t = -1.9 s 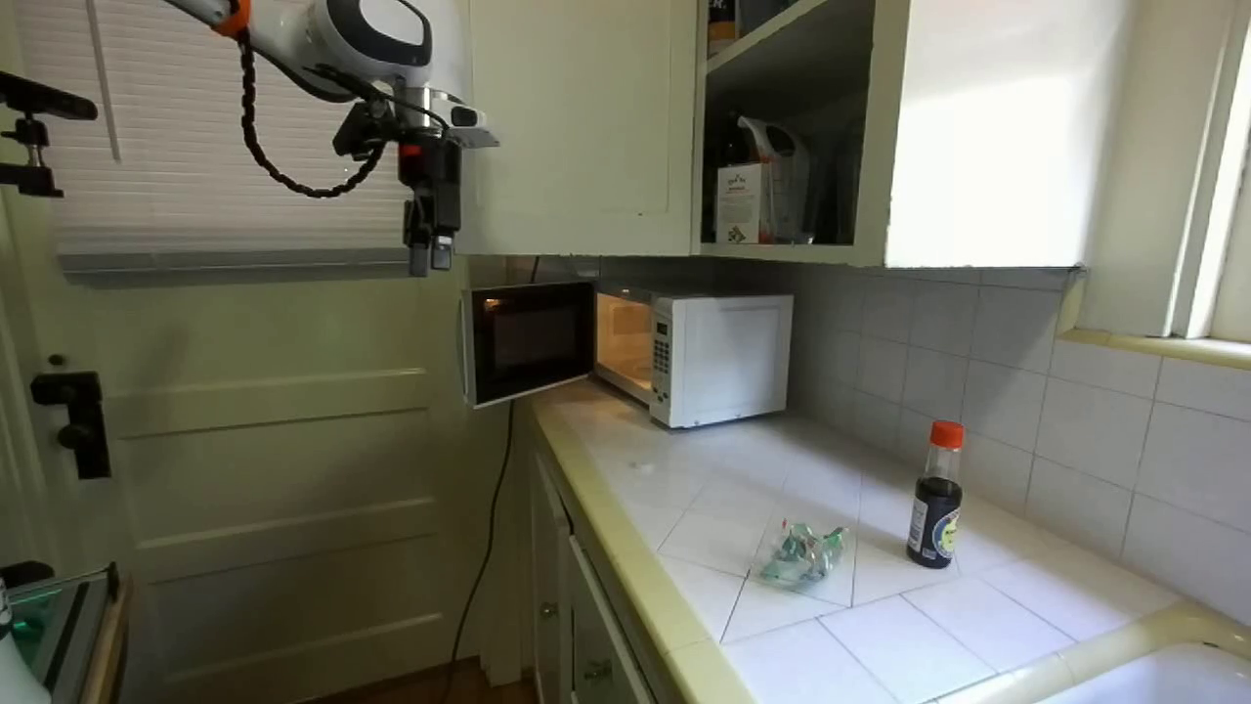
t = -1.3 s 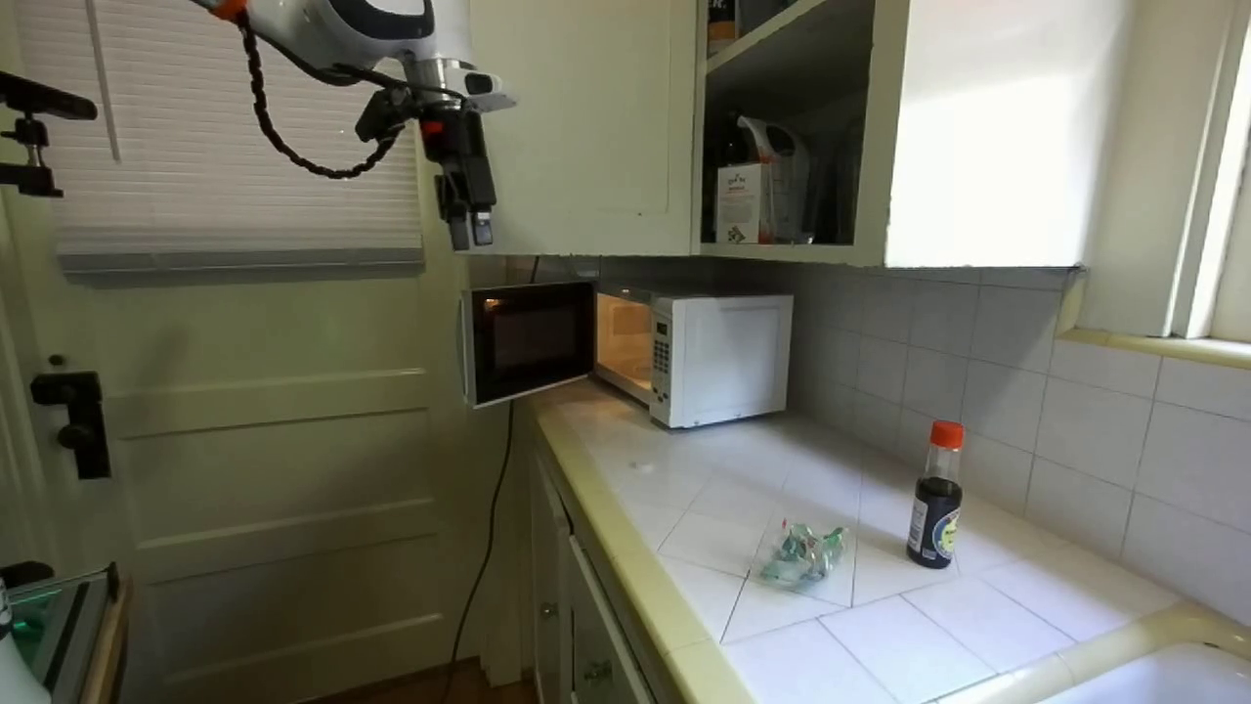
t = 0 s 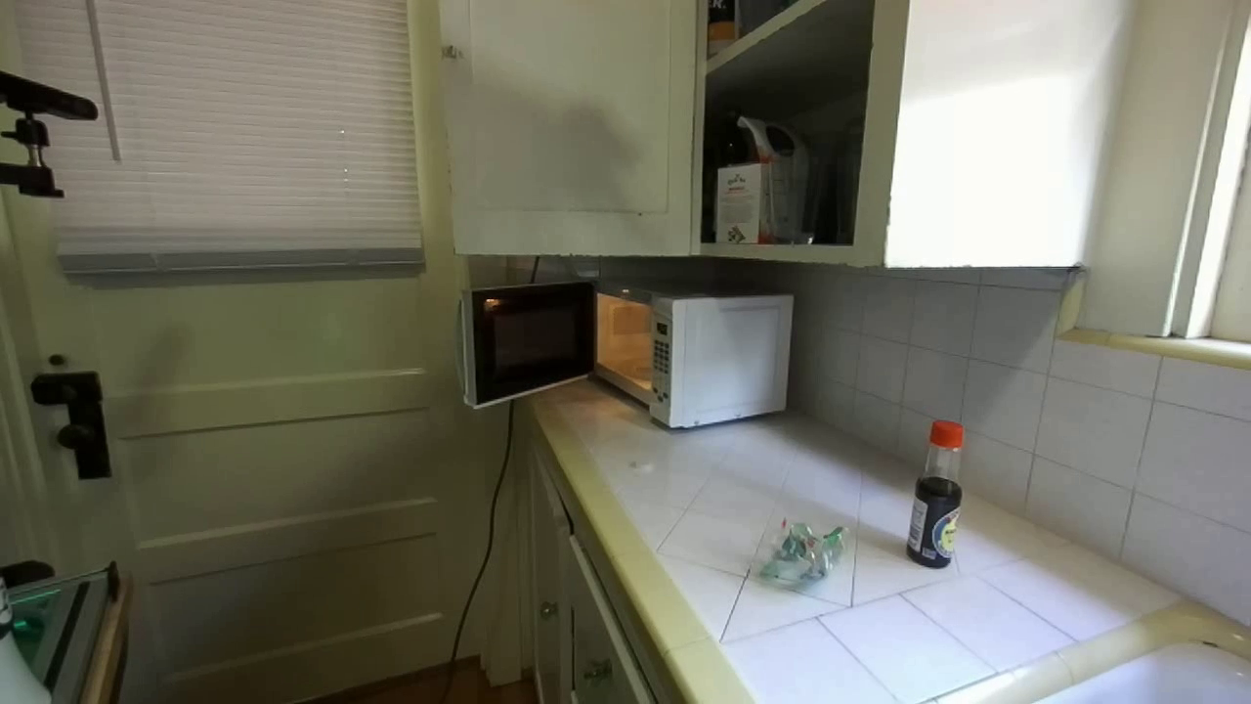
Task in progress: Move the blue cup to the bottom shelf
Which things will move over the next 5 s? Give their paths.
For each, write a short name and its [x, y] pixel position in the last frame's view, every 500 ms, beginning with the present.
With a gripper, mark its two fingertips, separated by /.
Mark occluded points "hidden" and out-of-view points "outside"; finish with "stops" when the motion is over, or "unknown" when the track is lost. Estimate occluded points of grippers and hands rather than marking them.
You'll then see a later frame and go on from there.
gripper: outside outside outside outside outside outside outside outside outside outside outside/[799, 1]

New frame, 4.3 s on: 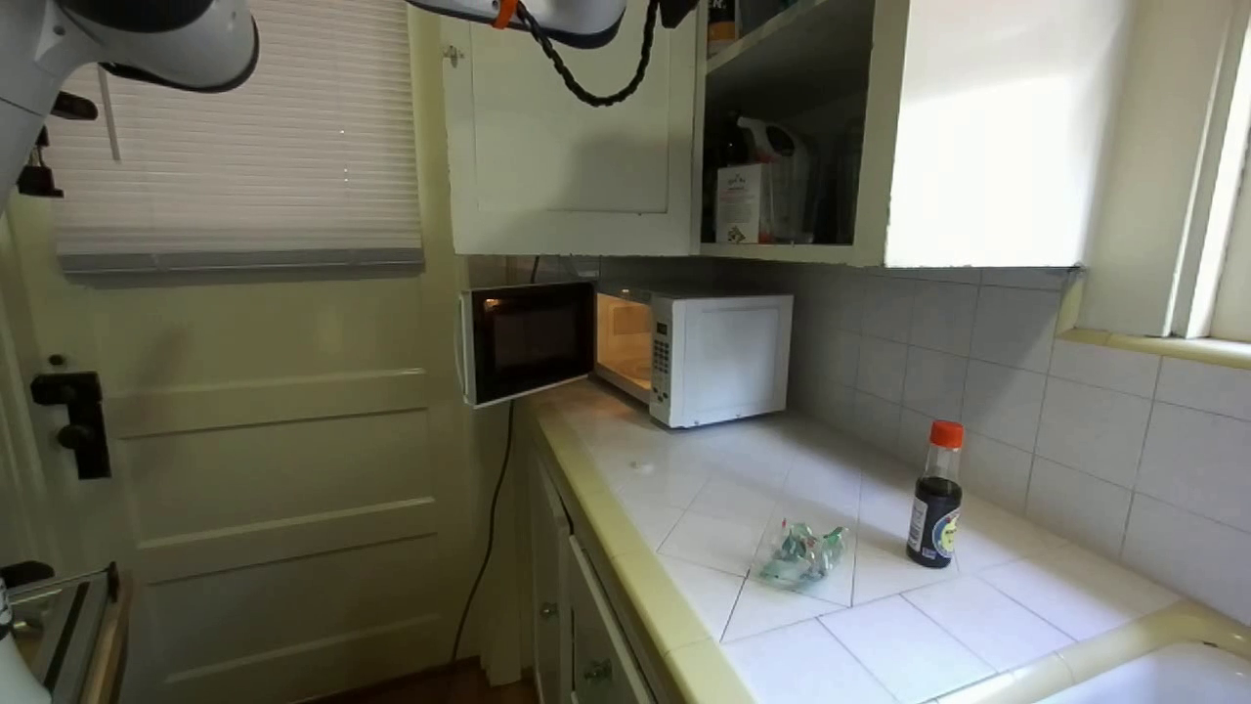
translucent blue-green cup: hidden hidden hidden hidden hidden [727, 2] [714, 36] [713, 78] [728, 114] [742, 139] [755, 164]
gripper: outside outside/[798, 1] outside outside outside outside [702, 68]/[687, 87] [713, 127]/[698, 137] [720, 144]/[705, 150] [764, 136]/[754, 147] [763, 209]/[762, 217]

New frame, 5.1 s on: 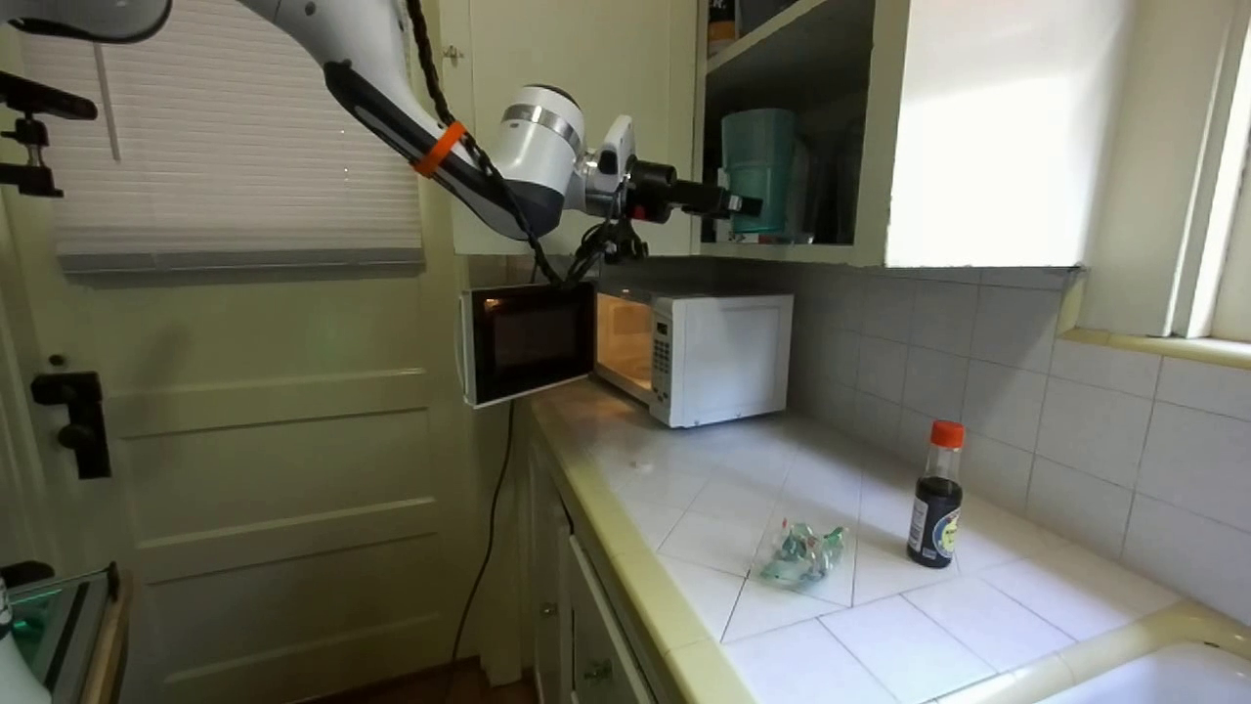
translucent blue-green cup: [758, 170] [772, 168] [785, 167] [792, 172] [792, 173] [792, 173] [799, 166] [808, 167] [818, 179] stops
gripper: [761, 206]/[760, 213] [764, 202]/[760, 209] [789, 197]/[780, 207] [793, 202]/[783, 212] [793, 203]/[783, 213] [794, 205]/[784, 215] [806, 190]/[795, 201] [815, 190]/[804, 201] [830, 204]/[818, 213] [828, 216]/[816, 225] [821, 214]/[807, 223]

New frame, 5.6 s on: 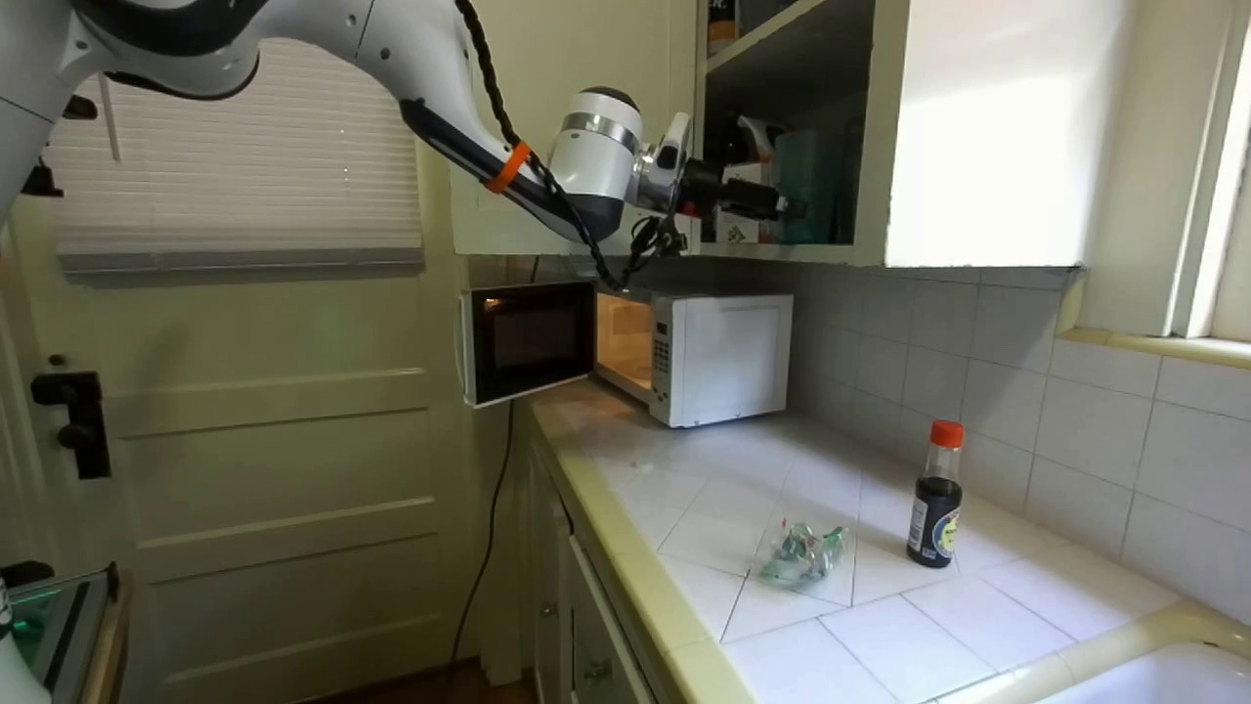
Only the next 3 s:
gripper: [805, 209]/[793, 217] [776, 220]/[768, 227] [757, 223]/[751, 228] [765, 202]/[764, 206] [784, 194]/[781, 199] [799, 201]/[795, 207] [761, 200]/[758, 211]

